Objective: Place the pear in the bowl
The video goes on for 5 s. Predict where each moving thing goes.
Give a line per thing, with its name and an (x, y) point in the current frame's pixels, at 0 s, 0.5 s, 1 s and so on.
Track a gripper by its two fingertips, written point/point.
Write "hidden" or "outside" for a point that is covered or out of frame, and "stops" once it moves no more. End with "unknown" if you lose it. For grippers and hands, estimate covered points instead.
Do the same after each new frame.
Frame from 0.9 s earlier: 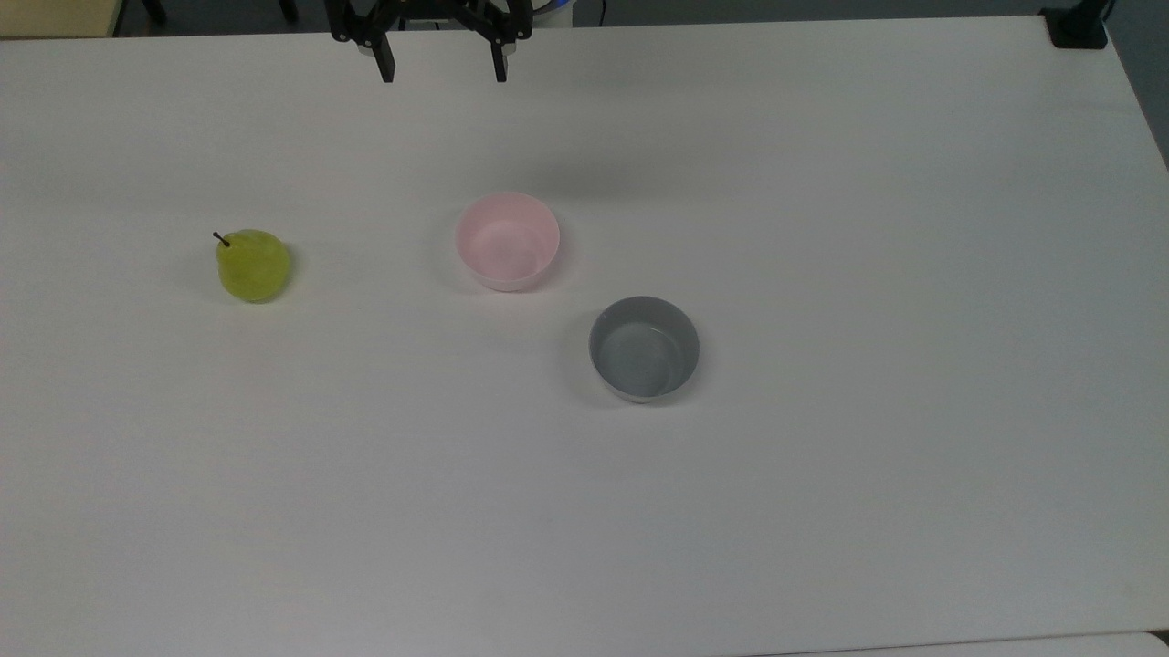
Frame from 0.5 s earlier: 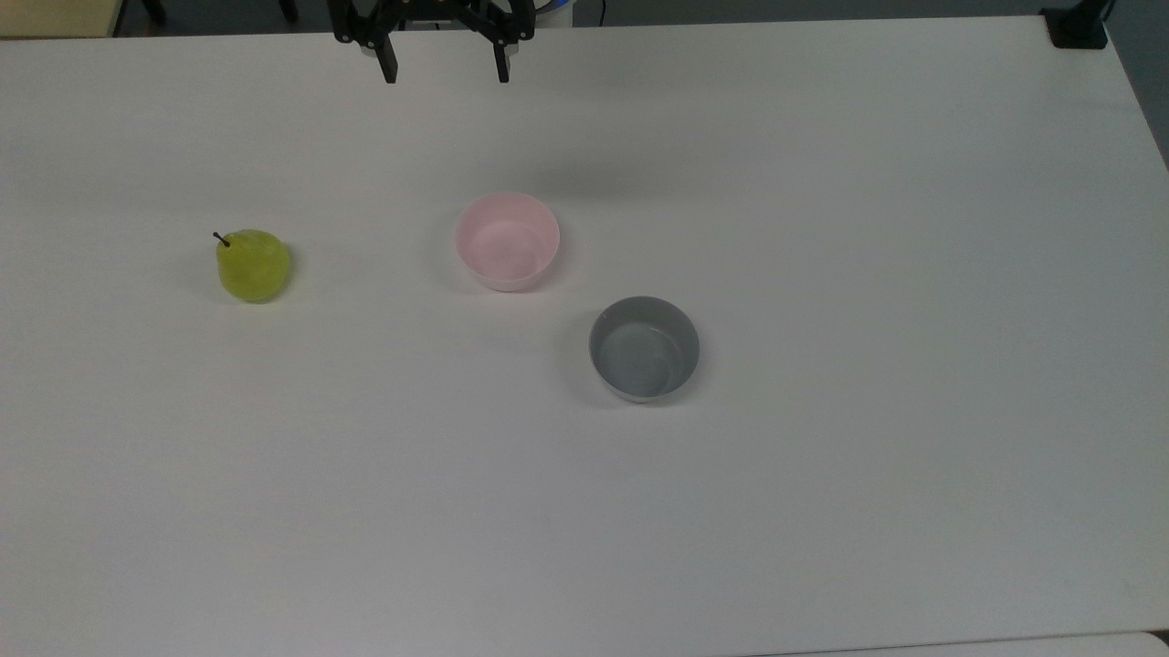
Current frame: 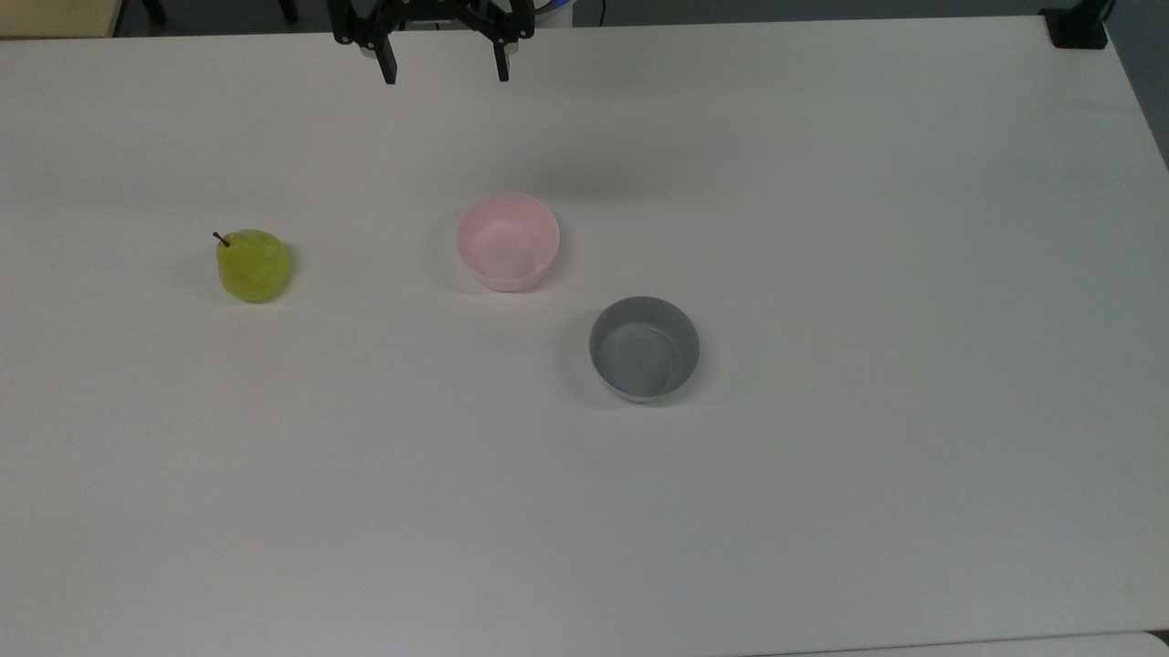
green pear: (254, 266) (254, 266) (254, 266) (254, 266) (249, 268) (250, 270) (273, 240) (356, 136) (475, 141) (505, 191) (507, 226)
gripper: (396, 92)/(501, 97) (305, 80)/(412, 72) (181, 134)/(281, 133) (171, 224)/(260, 225) (200, 261)/(278, 264) (217, 268)/(274, 270) (235, 247)/(296, 247) (319, 141)/(389, 143) (461, 152)/(527, 154) (484, 215)/(545, 216) (483, 253)/(541, 253)

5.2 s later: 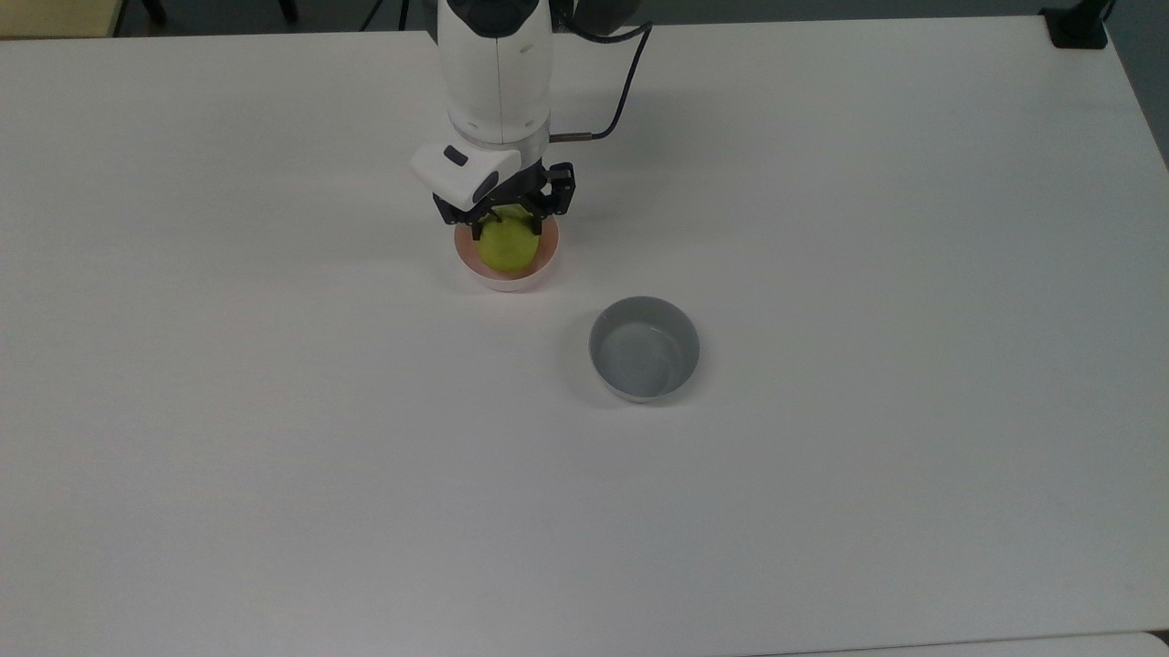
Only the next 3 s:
gripper: (483, 260)/(540, 260) (478, 261)/(540, 261) (457, 246)/(542, 253) (375, 134)/(473, 154) (305, 60)/(408, 77) (294, 61)/(399, 74) (305, 66)/(409, 76)

